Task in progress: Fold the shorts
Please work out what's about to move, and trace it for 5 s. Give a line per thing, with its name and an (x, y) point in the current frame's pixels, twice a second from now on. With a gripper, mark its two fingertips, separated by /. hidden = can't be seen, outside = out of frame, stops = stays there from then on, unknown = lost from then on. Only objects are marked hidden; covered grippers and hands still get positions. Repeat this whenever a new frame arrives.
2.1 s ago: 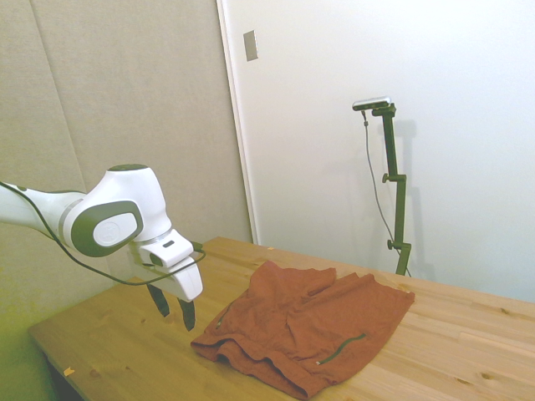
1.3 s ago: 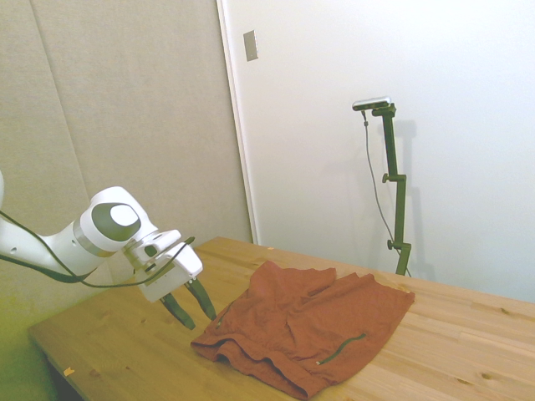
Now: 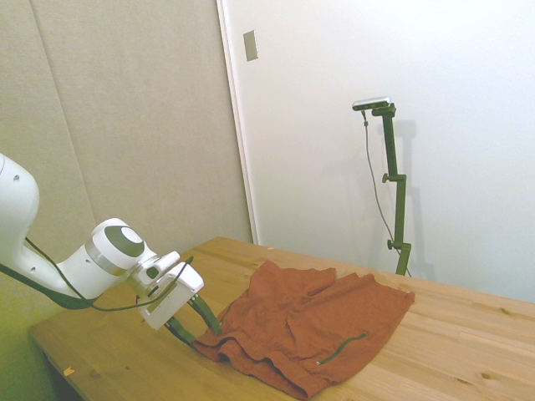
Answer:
rust orange shorts: (304, 325) (304, 325) (304, 325) (304, 325) (310, 326) (322, 330) (334, 334) stops
gripper: (218, 330)/(200, 345) (213, 336)/(200, 346) (206, 342)/(201, 346) (199, 337)/(199, 337) (212, 306)/(212, 306) (262, 296)/(262, 296) (304, 337)/(304, 337) (328, 365)/(328, 365) (340, 376)/(328, 372) (358, 356)/(335, 353) (251, 284)/(234, 303)

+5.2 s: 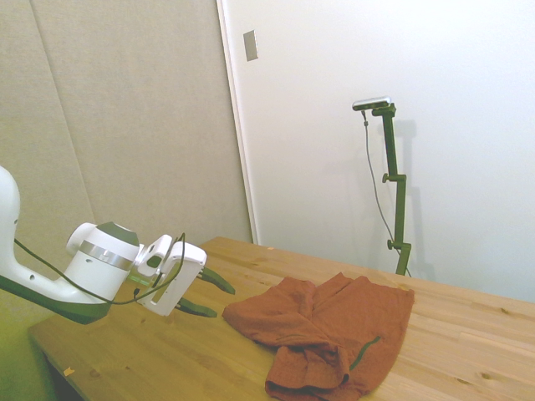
rust orange shorts: (334, 336) (335, 335) (336, 335) (336, 335) (337, 334) (337, 333) (343, 333) (352, 334) (356, 335) (356, 338) (357, 340)
gripper: (233, 290)/(217, 310) (243, 306)/(224, 325) (278, 298)/(261, 314) (276, 294)/(259, 309) (270, 294)/(261, 302) (271, 289)/(270, 291) (337, 256)/(337, 256) (393, 257)/(393, 257) (405, 248)/(397, 253) (421, 224)/(400, 232) (317, 251)/(293, 247)

